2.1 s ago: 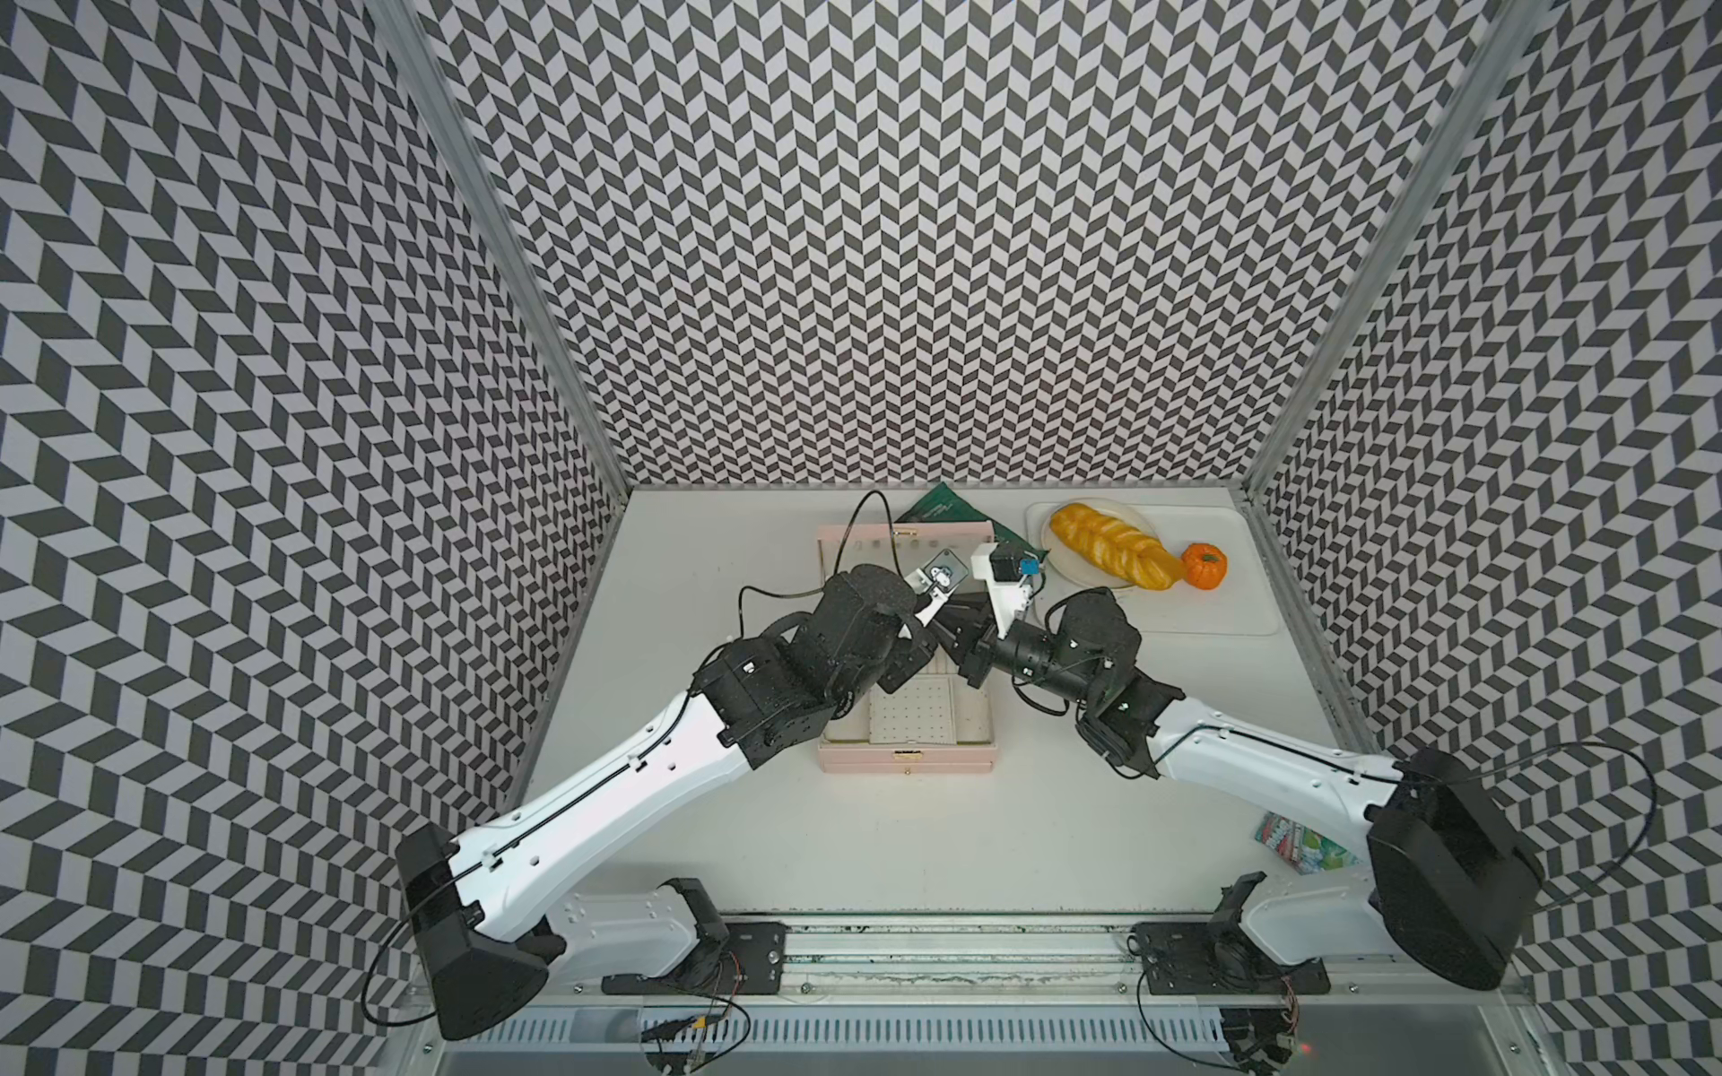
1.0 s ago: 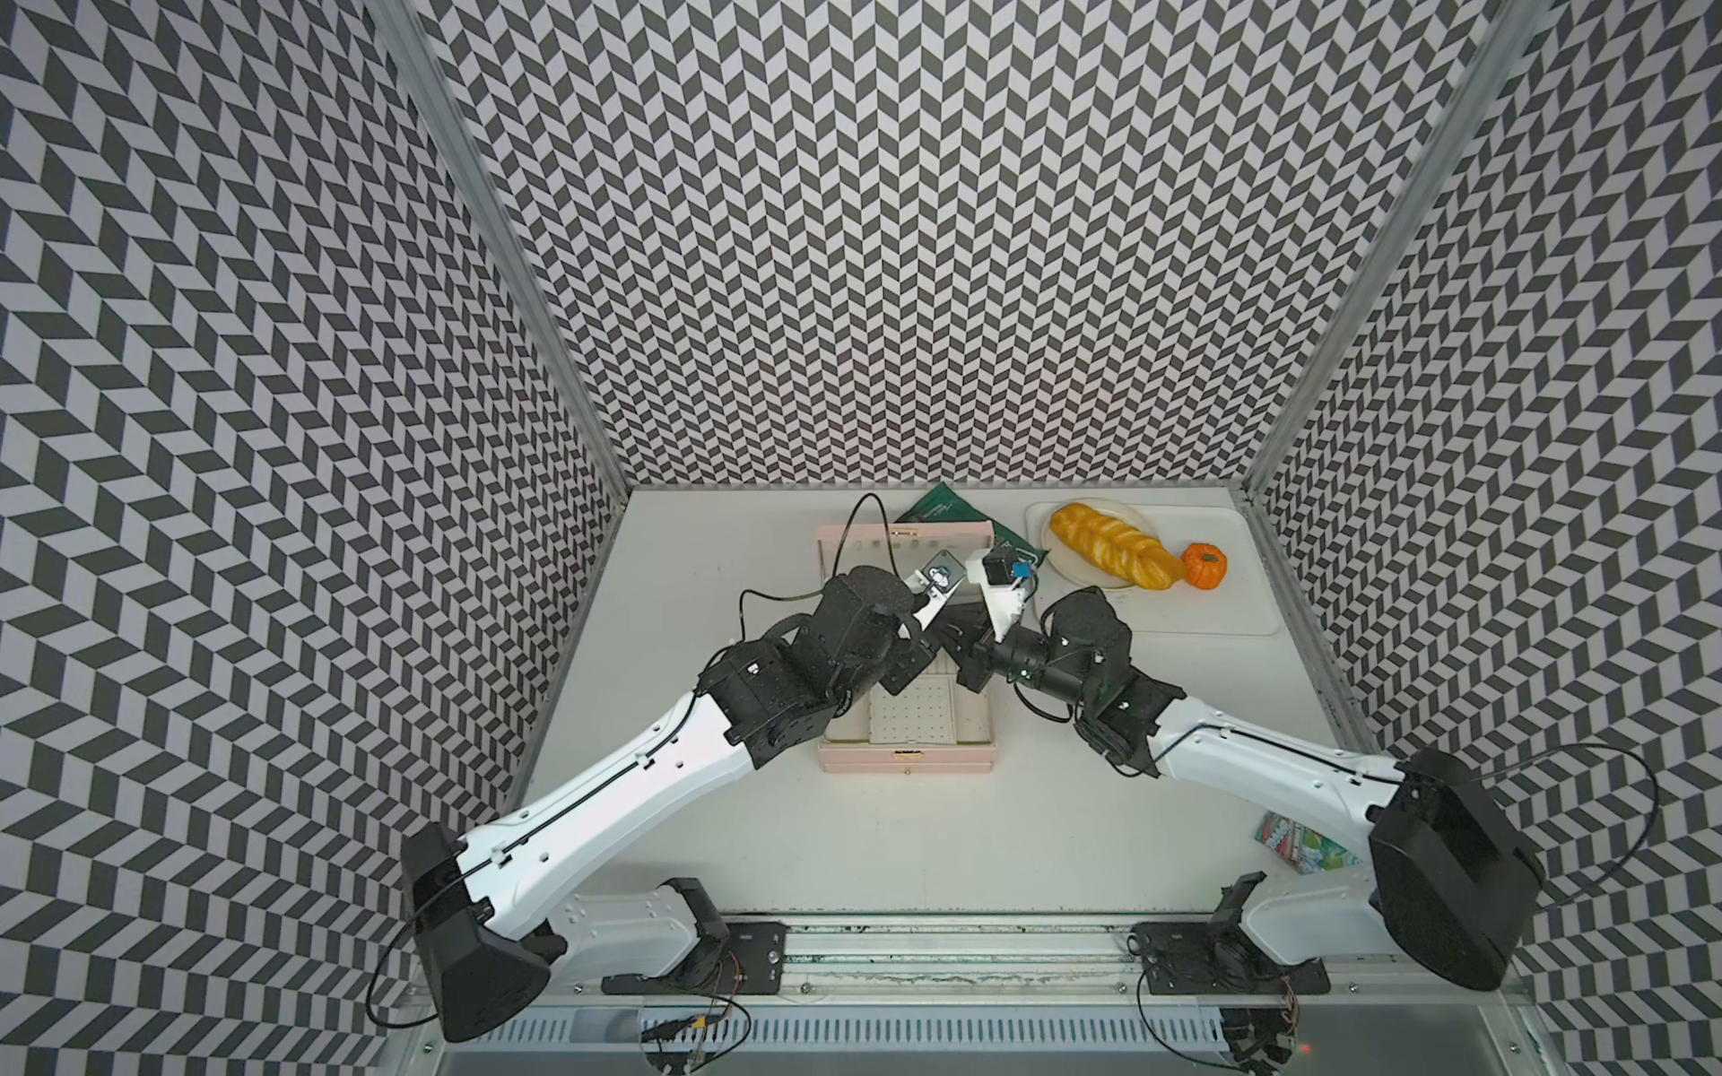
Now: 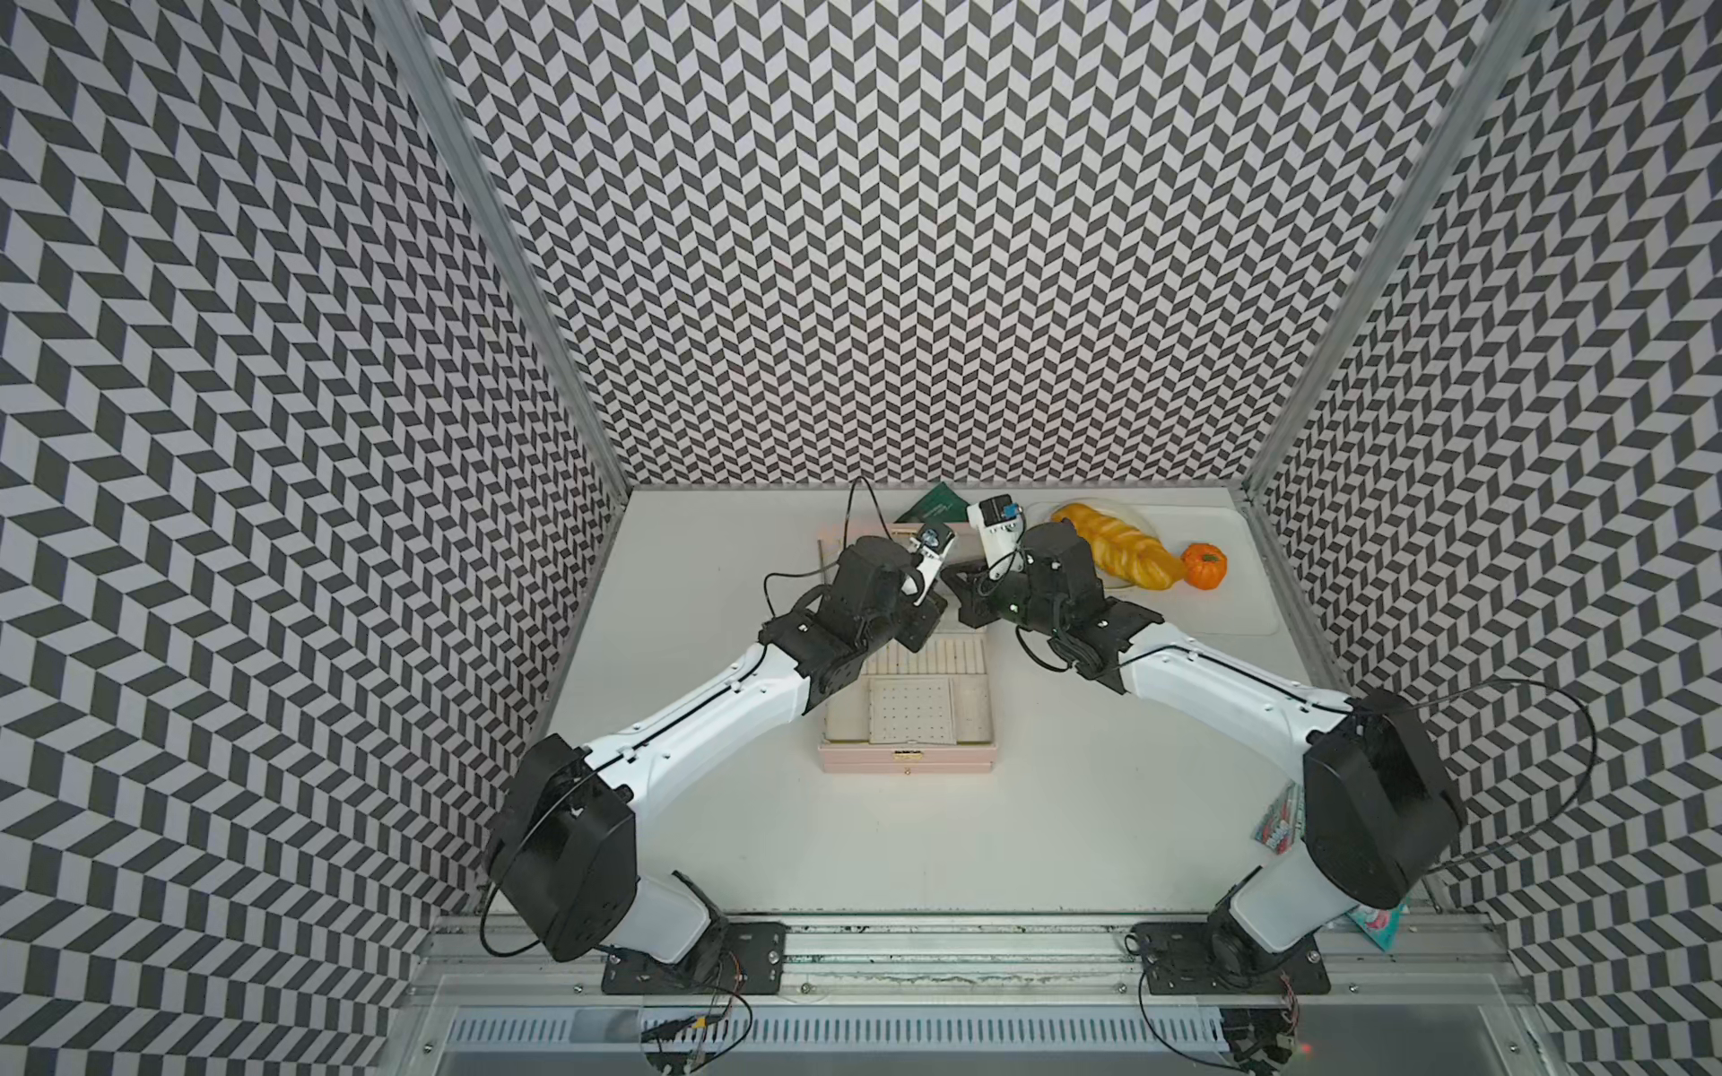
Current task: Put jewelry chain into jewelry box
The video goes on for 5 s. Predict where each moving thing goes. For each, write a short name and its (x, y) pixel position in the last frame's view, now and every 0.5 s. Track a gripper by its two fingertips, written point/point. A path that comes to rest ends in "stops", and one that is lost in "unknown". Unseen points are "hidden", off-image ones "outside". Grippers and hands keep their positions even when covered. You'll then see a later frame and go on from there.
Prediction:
robot's left gripper: (930, 582)/(933, 584) (943, 569)/(946, 571) (946, 552)/(949, 554) (948, 547)/(951, 549) (944, 544)/(947, 546) stops
robot's right gripper: (945, 570)/(947, 569) (959, 567)/(960, 567) (958, 551)/(959, 550) (962, 549)/(964, 548) (961, 549)/(962, 549) (960, 548)/(961, 548) (959, 538)/(960, 538) (957, 541)/(958, 541) (956, 542)/(957, 542) (954, 542)/(956, 543) (951, 530)/(952, 530)

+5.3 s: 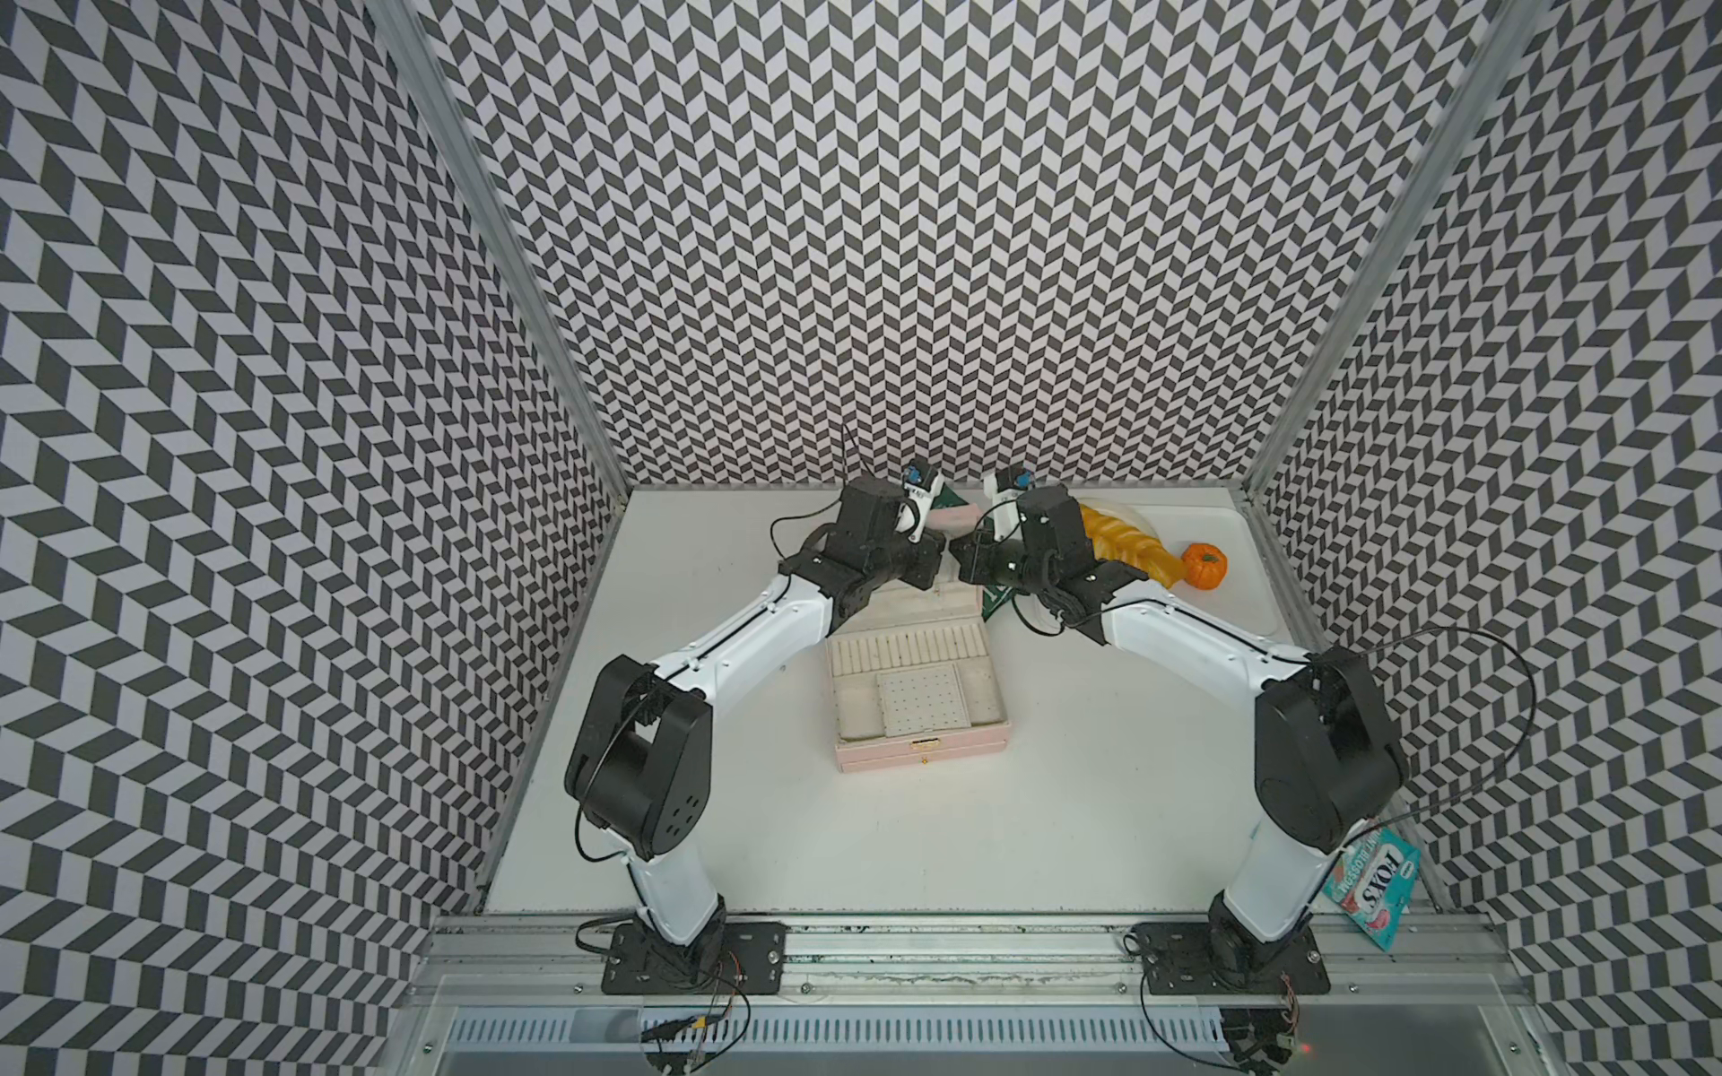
robot's left gripper: (936, 536)/(939, 538) (936, 540)/(939, 541) (936, 540)/(939, 541) (934, 541)/(945, 546) (930, 547)/(945, 552) (927, 544)/(942, 550) (922, 541)/(937, 546) (922, 541)/(937, 546) (922, 541)/(937, 546) (921, 539)/(936, 544) (869, 563)/(910, 571)
robot's right gripper: (953, 544)/(954, 544) (950, 550)/(951, 550) (951, 549)/(951, 549) (953, 548)/(954, 548) (957, 558)/(958, 558) (954, 554)/(955, 554) (950, 548)/(951, 548) (946, 553)/(948, 553) (948, 559)/(958, 559) (949, 553)/(965, 554) (955, 576)/(969, 583)

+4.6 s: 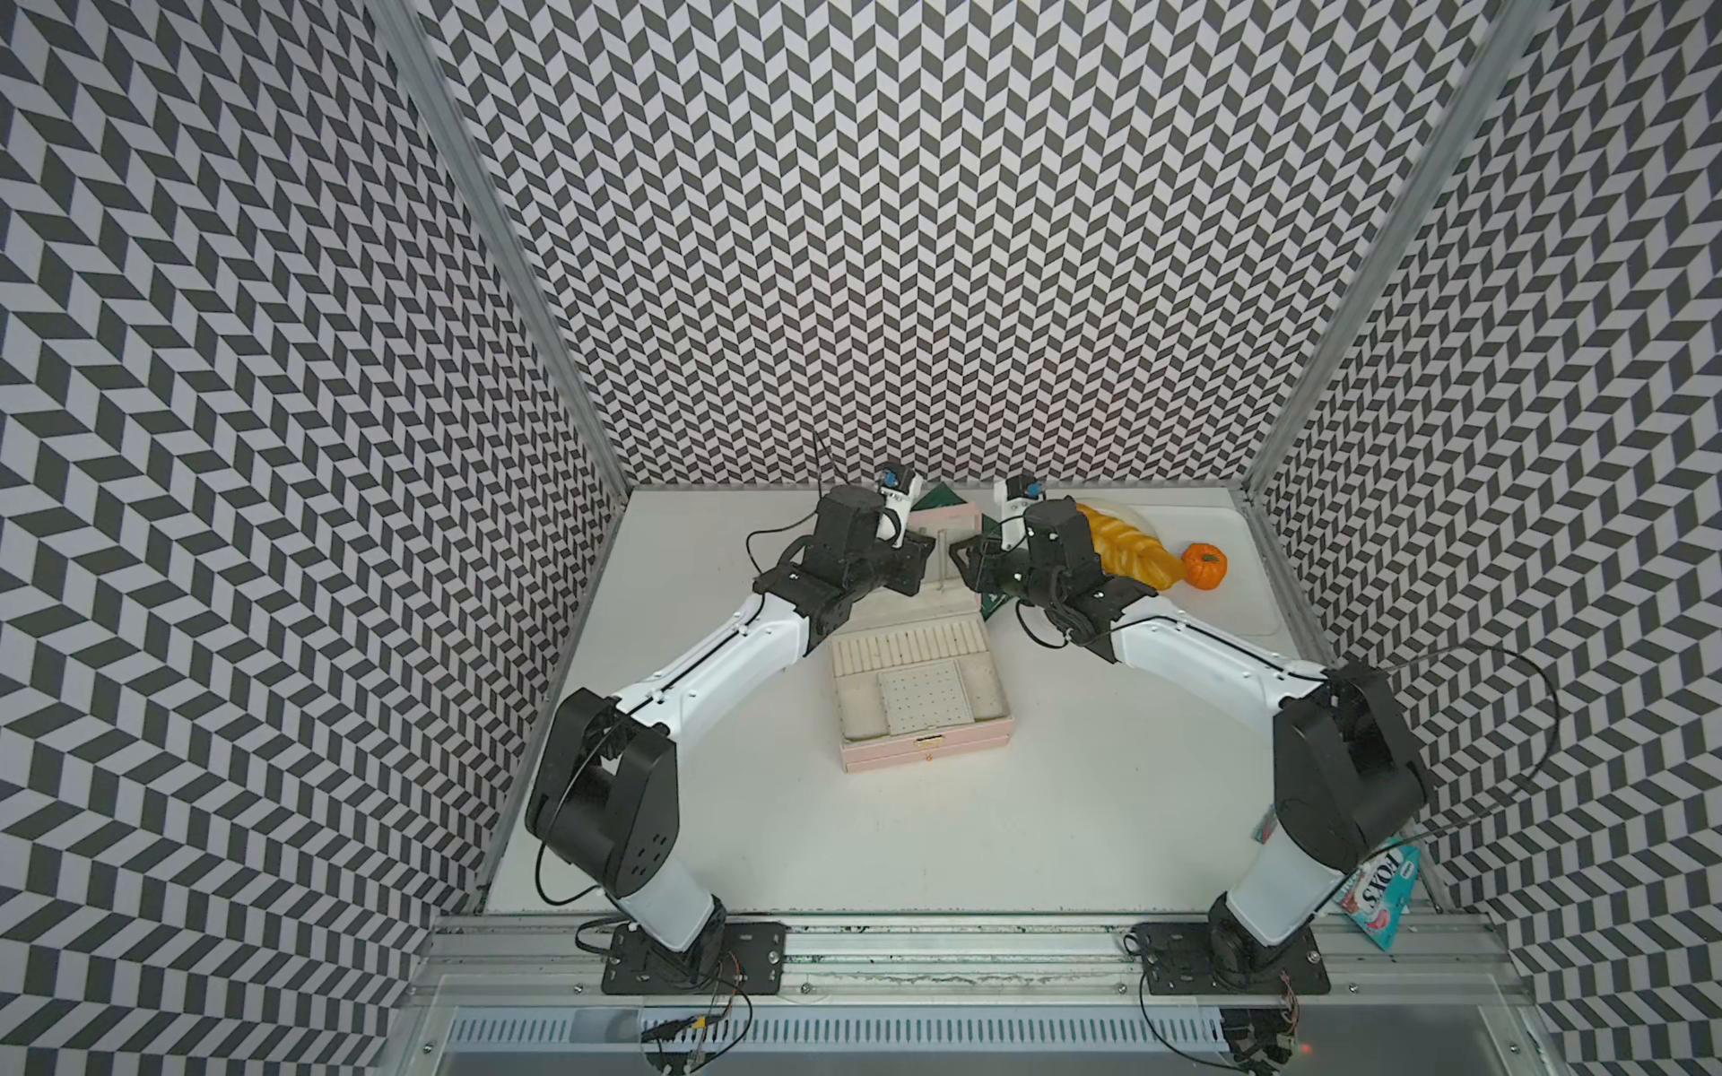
robot's left gripper: (917, 538)/(934, 544) (850, 577)/(910, 586) (819, 625)/(886, 630) (812, 628)/(880, 633) (811, 631)/(879, 637) stops
robot's right gripper: (952, 548)/(968, 549) (953, 576)/(967, 583) (939, 496)/(969, 483) (932, 534)/(957, 491) (940, 538)/(959, 496) (944, 534)/(959, 500) (948, 527)/(959, 502) (945, 525)/(956, 502) (946, 519)/(957, 500) (971, 530)/(1001, 509) (968, 598)/(990, 603)

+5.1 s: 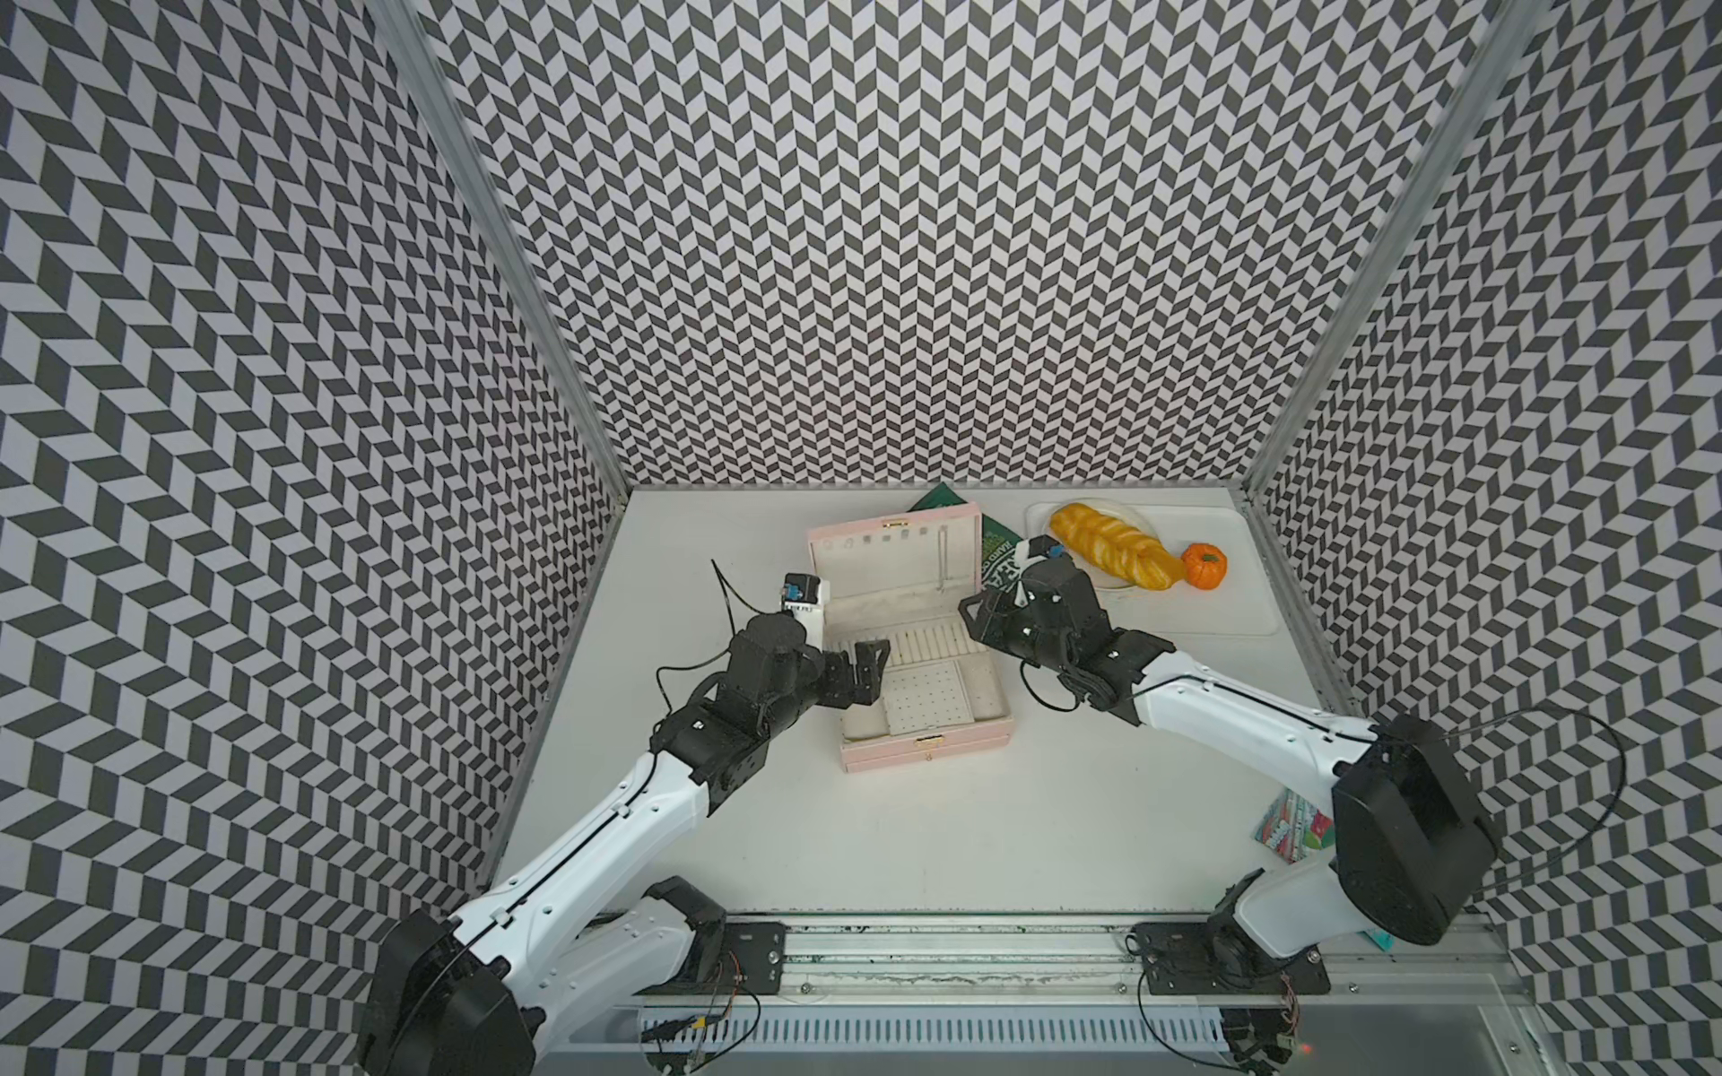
robot's right gripper: (961, 603)/(980, 611) (950, 593)/(957, 604) (955, 578)/(960, 589) (959, 576)/(963, 587) (959, 577)/(961, 583) (966, 590)/(966, 591) (961, 572)/(965, 581) stops

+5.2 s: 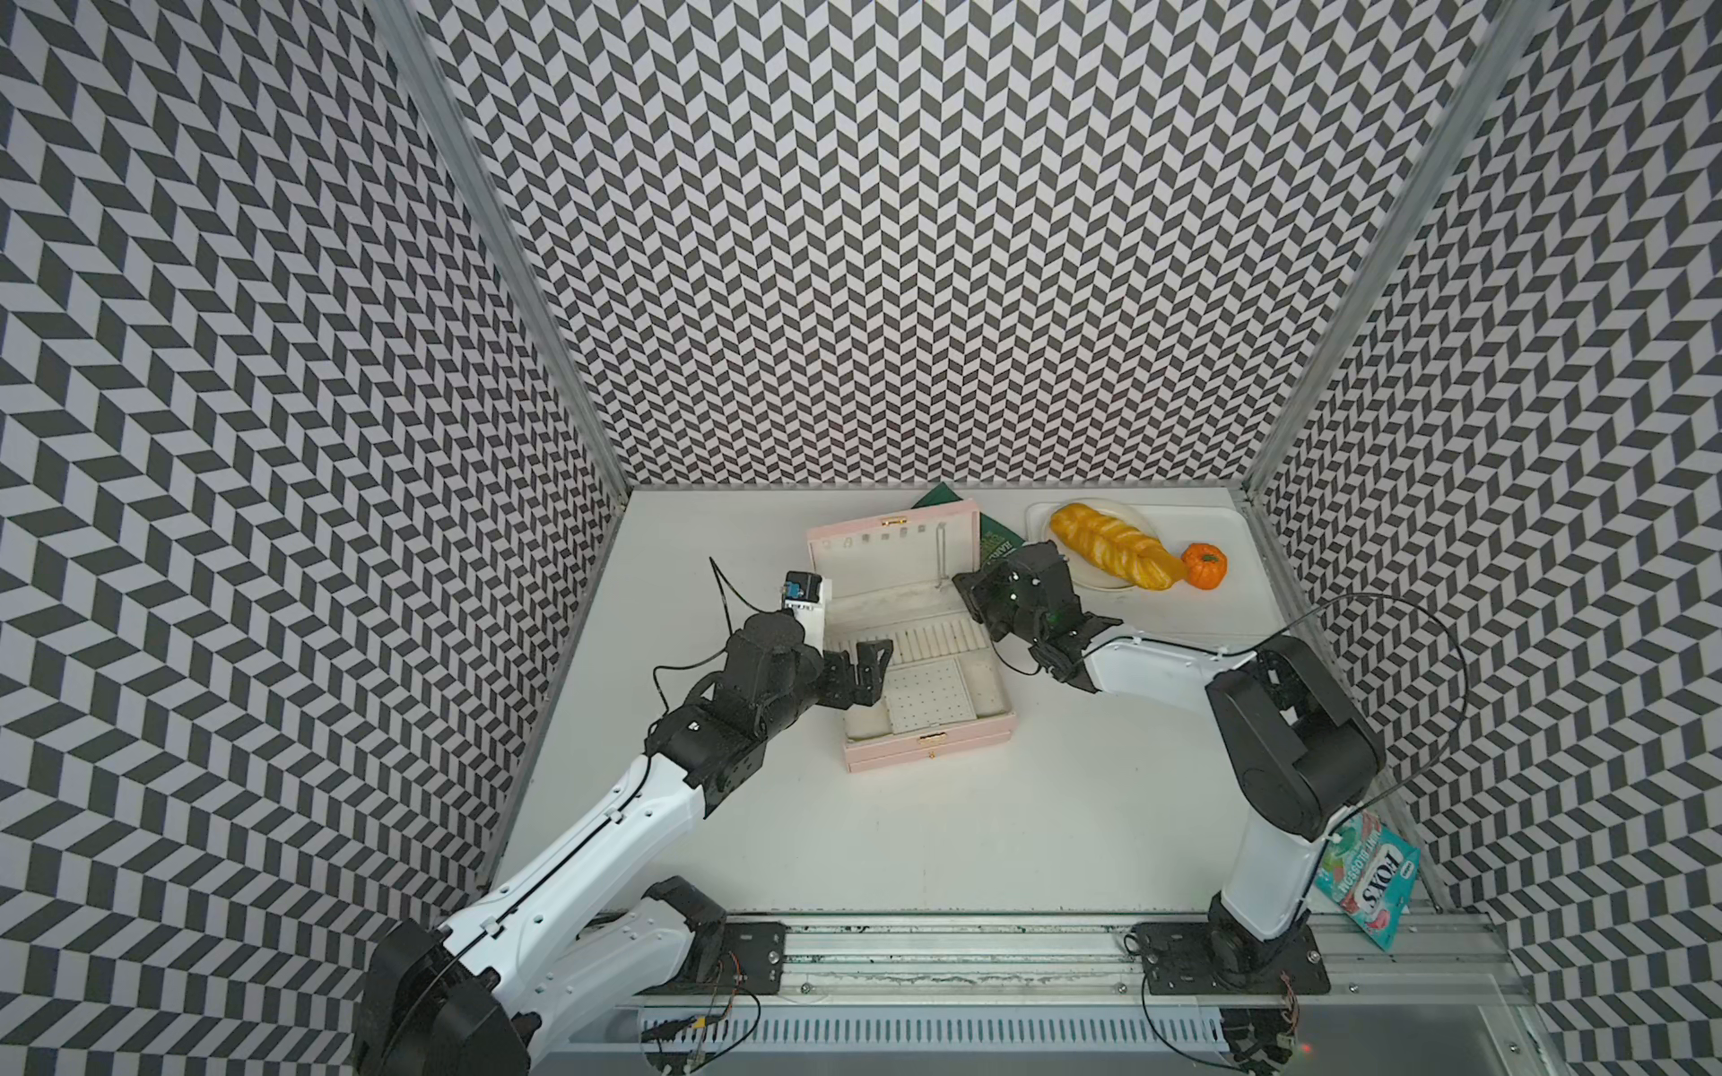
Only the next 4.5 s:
robot's left gripper: (823, 638)/(890, 647) (823, 638)/(890, 647) (822, 638)/(890, 647) (803, 621)/(874, 622) (701, 589)/(771, 568) (667, 639)/(734, 622) (689, 623)/(758, 618) stops
robot's right gripper: (959, 576)/(959, 577) (965, 578)/(965, 579) (967, 568)/(974, 581) (1036, 553)/(1073, 574) (1158, 589)/(1230, 614) (1163, 609)/(1234, 629) (1143, 611)/(1212, 619) (1140, 611)/(1209, 618) (1136, 611)/(1206, 616) (1113, 622)/(1176, 608)

